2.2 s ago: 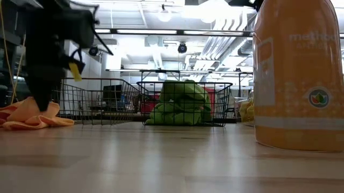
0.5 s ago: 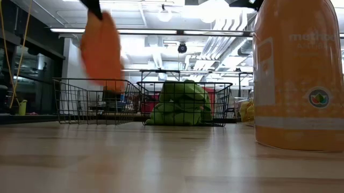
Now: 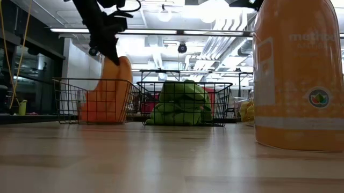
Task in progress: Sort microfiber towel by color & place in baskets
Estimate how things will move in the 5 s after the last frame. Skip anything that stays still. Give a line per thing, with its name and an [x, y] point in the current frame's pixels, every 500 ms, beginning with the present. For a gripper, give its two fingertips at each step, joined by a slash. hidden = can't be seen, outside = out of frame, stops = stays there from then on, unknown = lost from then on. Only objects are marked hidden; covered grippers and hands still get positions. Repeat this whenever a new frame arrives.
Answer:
orange microfiber towel: [107, 95] [106, 101] [102, 105] [98, 109] [97, 111] stops
orange microfiber towel: hidden hidden hidden hidden [19, 110] [113, 49] [114, 26] [106, 63] [106, 84] [106, 99] [106, 105]
robot's left gripper: [117, 65]/[117, 65] [111, 52]/[113, 52] [73, 10]/outside outside outside [118, 9]/[118, 8] outside [104, 40]/[104, 40] [99, 76]/[99, 76] [106, 57]/[113, 54] [115, 45]/[122, 37]
robot's right gripper: outside/[229, 13] outside/[229, 13] outside/[229, 12] outside/[233, 18] outside/[234, 18] outside/[235, 21] outside/[230, 17] [212, 10]/[220, 29] [213, 5]/[219, 25] outside/[226, 14] outside/[232, 13]

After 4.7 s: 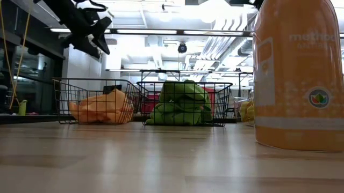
robot's left gripper: [100, 57]/[109, 54] [129, 22]/[134, 11] outside outside outside outside [113, 18]/[113, 18] [98, 40]/[98, 40] [98, 41]/[98, 41] stops
robot's right gripper: outside/[229, 10] outside/[233, 16] outside/[239, 19] outside/[263, 13] [262, 17]/[262, 46] [258, 1]/[258, 3] outside outside [283, 2]/[283, 2] [289, 24]/[289, 24] [282, 53]/[282, 53]

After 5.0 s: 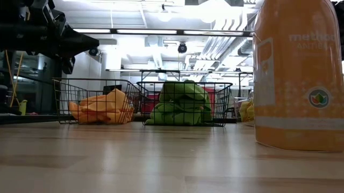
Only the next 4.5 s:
robot's left gripper: [98, 43]/[98, 43] [98, 43]/[98, 43] [98, 46]/[98, 45] [89, 30]/[89, 30] [75, 32]/[75, 32] [63, 29]/[63, 29] stops

